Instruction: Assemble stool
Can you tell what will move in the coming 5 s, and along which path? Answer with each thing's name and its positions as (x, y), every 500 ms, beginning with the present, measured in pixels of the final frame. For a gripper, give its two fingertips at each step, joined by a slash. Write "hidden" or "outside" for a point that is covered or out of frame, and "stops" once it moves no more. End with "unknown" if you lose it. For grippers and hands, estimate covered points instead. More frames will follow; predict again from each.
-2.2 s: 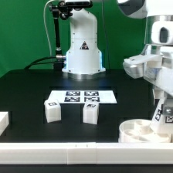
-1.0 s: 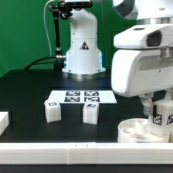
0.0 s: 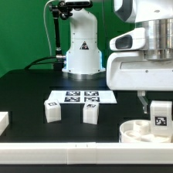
gripper: (153, 113)/(171, 114) (156, 112)/outside (160, 112)/(171, 116) (161, 111)/(171, 116) (155, 99)/outside (151, 100)/outside (153, 98)/outside (154, 102)/outside (161, 105)/outside (167, 111)/(166, 100) (169, 113)/(159, 101)

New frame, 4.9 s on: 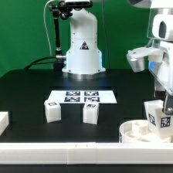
white tagged stool leg: (160, 120) (160, 120) (159, 120) (159, 120) (158, 120) (161, 119) (162, 119) (163, 120) (163, 120) (164, 120) (166, 120)
gripper: (169, 113)/(160, 101) (171, 113)/(154, 102) (165, 111)/(157, 104) (162, 110)/(158, 105) (157, 109)/(164, 105) (159, 108)/(171, 106) (157, 107)/outside (155, 107)/outside (157, 106)/outside (160, 106)/outside (164, 105)/(170, 109)

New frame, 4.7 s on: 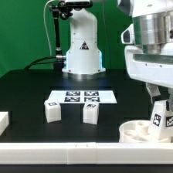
white tagged stool leg: (164, 120) (167, 120) (167, 120) (164, 120) (161, 119) (158, 117) stops
round white stool seat: (145, 134) (145, 134) (145, 134) (143, 130) (141, 129) (138, 129) stops
gripper: (160, 106)/(171, 110) (167, 105)/(170, 109) (171, 105)/(170, 110) (171, 106)/(165, 110) outside/(165, 111) (164, 96)/(157, 102) (150, 93)/(148, 98) (132, 101)/(143, 105) (105, 105)/(117, 109) (99, 107)/(123, 110) (94, 109)/(126, 110)

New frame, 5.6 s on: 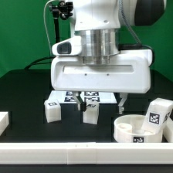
white tagged stool leg: (91, 111) (91, 111) (91, 111) (91, 111) (91, 111) (91, 111) (91, 111) (92, 108) (92, 104) (93, 99) (94, 92)
gripper: (86, 111)/(116, 112) (73, 110)/(102, 113) (71, 106)/(98, 110) (72, 108)/(99, 111) (73, 110)/(99, 112) (72, 112)/(98, 112) (74, 109)/(100, 110) (76, 115)/(101, 117) (82, 115)/(95, 116) (86, 99)/(100, 100) (87, 98)/(101, 99)

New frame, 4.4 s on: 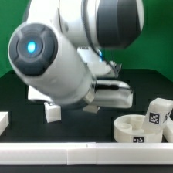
white tagged stool leg: (93, 101) (94, 92) (94, 93) (101, 96) (114, 98) (122, 99) (129, 100) (134, 101) (130, 103) (126, 104) (123, 106)
gripper: (84, 105)/(97, 105) (87, 97)/(101, 98) (86, 91)/(102, 91) (88, 94)/(105, 94) (105, 89)/(123, 89) (114, 89)/(132, 89) (119, 88)/(138, 88) (128, 90)/(145, 90) (124, 89)/(142, 90) (123, 92)/(139, 93) (116, 95)/(132, 96)

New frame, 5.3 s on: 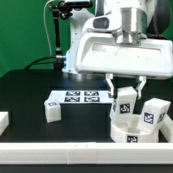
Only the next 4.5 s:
white tagged stool leg: (123, 108) (127, 109) stops
gripper: (117, 99)/(133, 100) (121, 100)/(137, 101) (119, 94)/(150, 95) (115, 82)/(147, 84) (116, 84)/(148, 85) (120, 88)/(150, 86) (122, 91)/(147, 87) (120, 94)/(137, 88) (125, 97)/(129, 88) (128, 100)/(121, 89)

